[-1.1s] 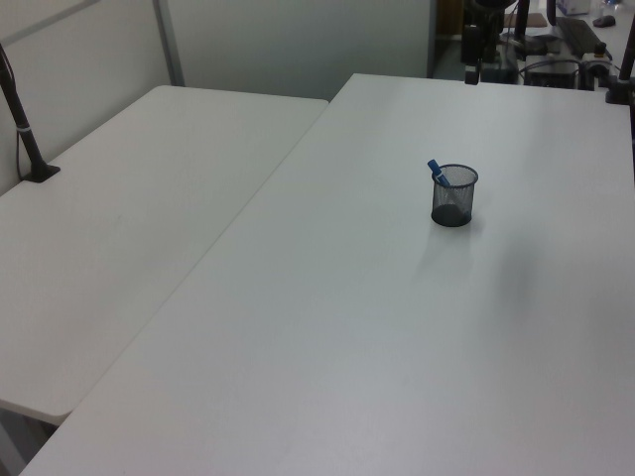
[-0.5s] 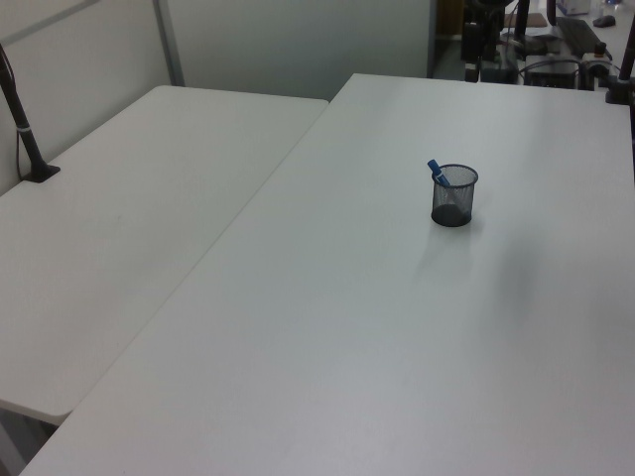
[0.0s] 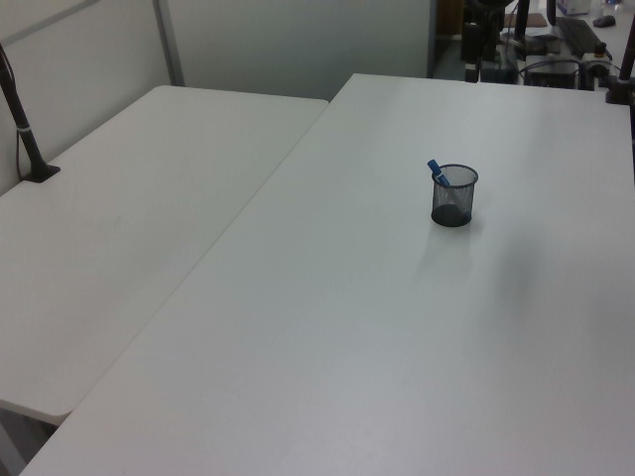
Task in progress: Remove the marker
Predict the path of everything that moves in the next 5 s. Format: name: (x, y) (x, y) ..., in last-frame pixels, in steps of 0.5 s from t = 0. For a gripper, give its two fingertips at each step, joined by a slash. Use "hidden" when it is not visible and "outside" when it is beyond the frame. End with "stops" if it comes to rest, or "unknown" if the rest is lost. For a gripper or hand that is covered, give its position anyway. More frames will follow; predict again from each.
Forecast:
gripper: (488, 61)/(472, 81) (472, 66)/(456, 86) (453, 90)/(436, 110) (448, 99)/(432, 119) (443, 101)/(427, 122) (442, 107)/(426, 128) (435, 112)/(420, 133) (431, 115)/(415, 136) (418, 120)/(402, 141) (425, 156)/(414, 178) (432, 165)/(426, 178)

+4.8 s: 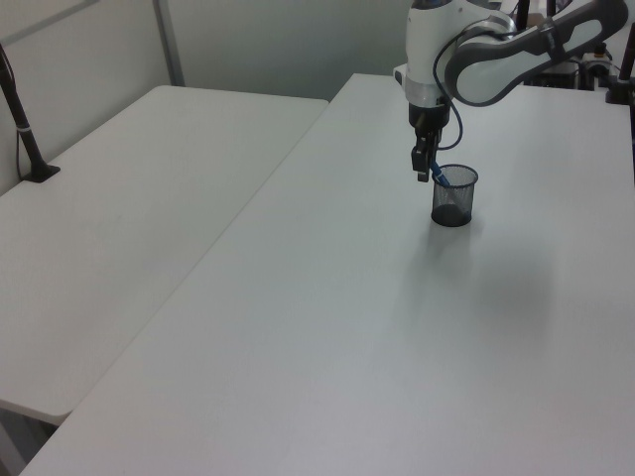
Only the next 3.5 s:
blue and white marker: (449, 188) (449, 188) (449, 186) (442, 149) (422, 162) (417, 234) (427, 275) (433, 287)
gripper: (430, 166)/(423, 181) (437, 165)/(433, 175) (437, 168)/(435, 173) (436, 139)/(434, 144) (408, 113)/(405, 117) (396, 207)/(395, 212) (415, 253)/(414, 263) (416, 163)/(406, 189)

